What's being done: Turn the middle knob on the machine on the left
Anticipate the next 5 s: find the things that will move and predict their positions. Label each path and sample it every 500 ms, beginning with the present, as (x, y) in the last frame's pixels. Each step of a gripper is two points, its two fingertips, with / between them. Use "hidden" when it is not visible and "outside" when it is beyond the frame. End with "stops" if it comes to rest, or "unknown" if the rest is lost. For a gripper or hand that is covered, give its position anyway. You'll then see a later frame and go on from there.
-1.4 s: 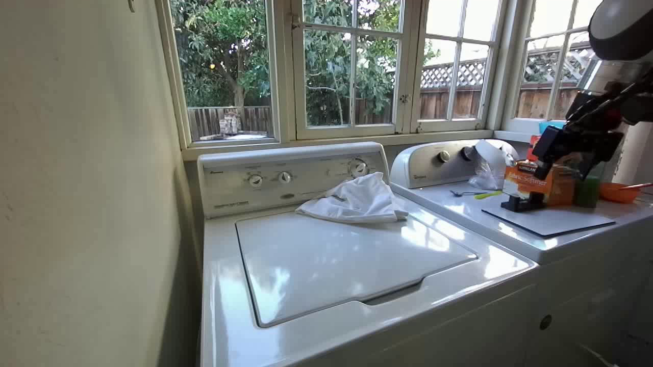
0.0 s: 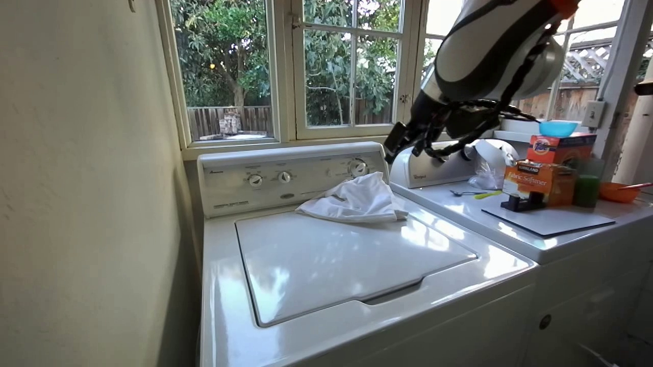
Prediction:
gripper: (415, 156)/(390, 163) (370, 147)/(348, 157) (362, 148)/(340, 157) (347, 148)/(325, 157) (319, 164)/(296, 172) (309, 165)/(285, 173) (305, 167)/(281, 175) (303, 167)/(279, 175) (302, 169)/(278, 176) (299, 171)/(279, 176) (294, 171)/(277, 176)

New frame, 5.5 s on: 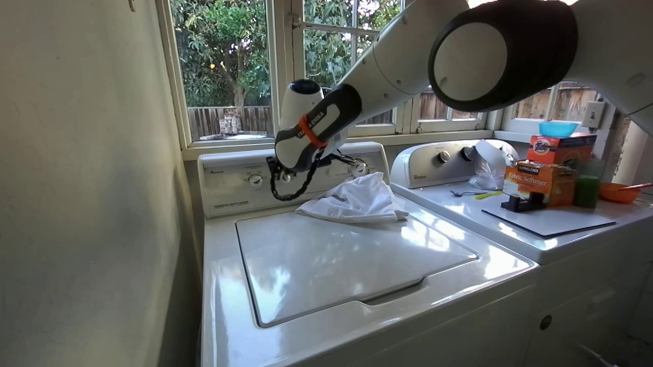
gripper: (293, 174)/(278, 178) (291, 175)/(282, 177) (288, 177)/(284, 177) (288, 177)/(284, 177) (287, 178)/(283, 177) (286, 179)/(283, 177) (286, 179)/(283, 176) (285, 179)/(282, 176) (284, 179)/(281, 175) (258, 177)/(246, 157) (278, 174)/(254, 154)

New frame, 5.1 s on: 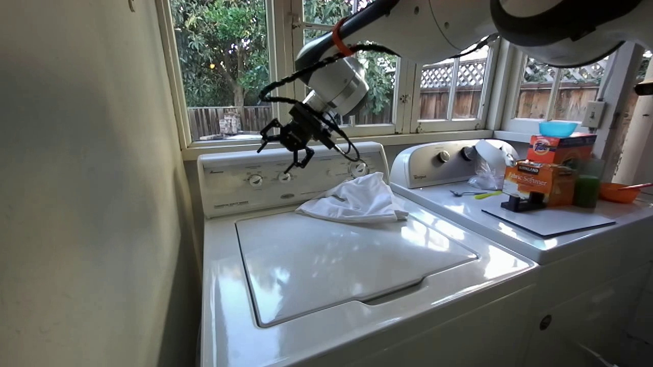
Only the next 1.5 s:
gripper: (284, 173)/(260, 155) (334, 162)/(306, 154) (380, 142)/(354, 147) (391, 130)/(366, 139)

